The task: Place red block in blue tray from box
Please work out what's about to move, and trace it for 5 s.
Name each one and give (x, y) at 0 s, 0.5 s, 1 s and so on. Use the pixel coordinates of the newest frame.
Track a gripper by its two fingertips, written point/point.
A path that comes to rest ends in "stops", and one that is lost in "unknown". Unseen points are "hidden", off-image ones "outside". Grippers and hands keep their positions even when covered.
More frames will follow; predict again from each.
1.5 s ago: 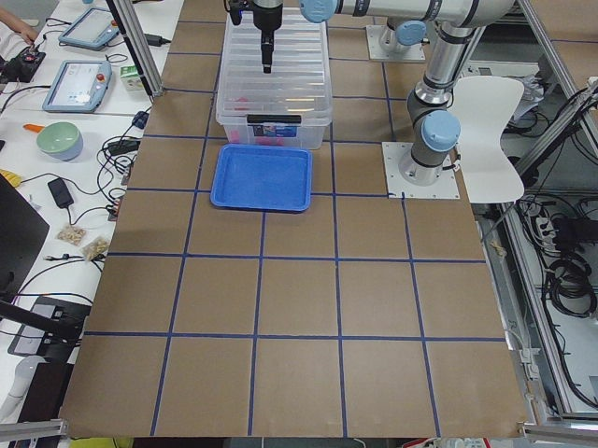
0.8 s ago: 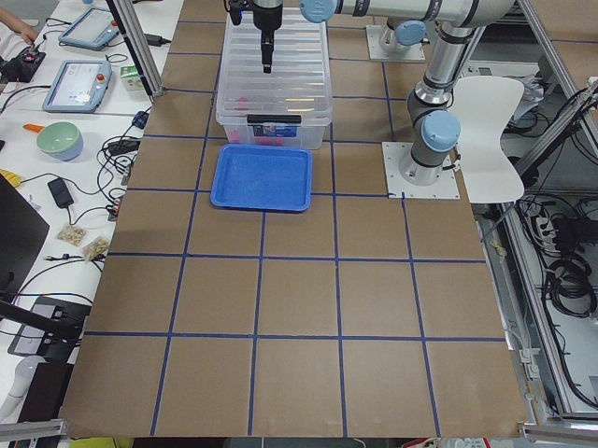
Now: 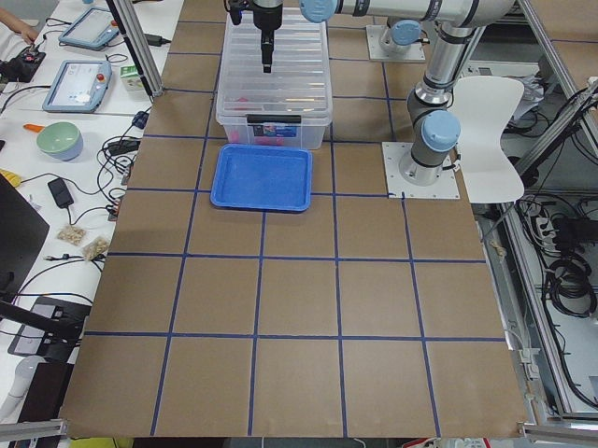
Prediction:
clear plastic box lid: (275, 60) (275, 55) (275, 51) (276, 46) (276, 40) (276, 35) (276, 32) (276, 28) (276, 25) stops
robot's left gripper: (267, 73)/(268, 54) (267, 73)/(268, 54) (267, 73)/(268, 53) (266, 73)/(267, 53) (266, 72)/(267, 53) (266, 73)/(267, 53) (266, 73)/(267, 53) (266, 72)/(267, 53) (266, 73)/(267, 55) (266, 78)/(267, 60) (270, 92)/(275, 75)
robot's right gripper: outside (277, 12)/outside (274, 12)/outside (274, 5)/outside (275, 0)/outside outside outside outside outside stops

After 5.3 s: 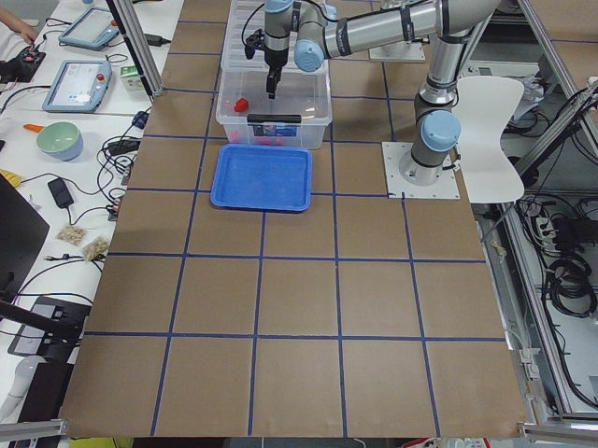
red block: (277, 140) (277, 140) (277, 140) (277, 140) (277, 140) (277, 140) (277, 140) (272, 124) (267, 107) (266, 109) (268, 123)
robot's left gripper: (272, 98)/(278, 81) (270, 106)/(277, 90) (273, 121)/(280, 104) (276, 126)/(282, 109) (274, 129)/(281, 112) (271, 131)/(278, 114) (273, 129)/(277, 119) (272, 126)/(275, 120) (262, 112)/(265, 105) (259, 100)/(261, 92) (260, 132)/(260, 123)

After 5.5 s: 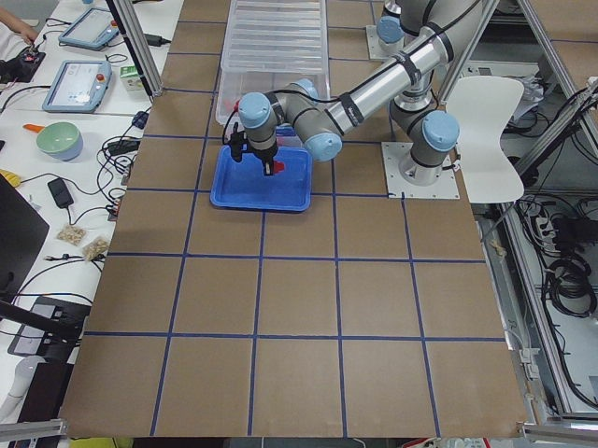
clear plastic box lid: (276, 22) (276, 22) (276, 22) (276, 22) (276, 27) (276, 35) (276, 44) (276, 56) stops
red block: (278, 167) (279, 181) stops
robot's left gripper: (272, 174)/(271, 164) (271, 175)/(270, 162) (258, 159)/(258, 135) (260, 113)/(261, 92) (271, 85)/(273, 67) (278, 74)/(280, 57) (279, 72)/(281, 55) (279, 69)/(281, 52) stops
robot's right gripper: outside outside outside outside outside outside outside (277, 7)/outside (277, 7)/outside outside outside

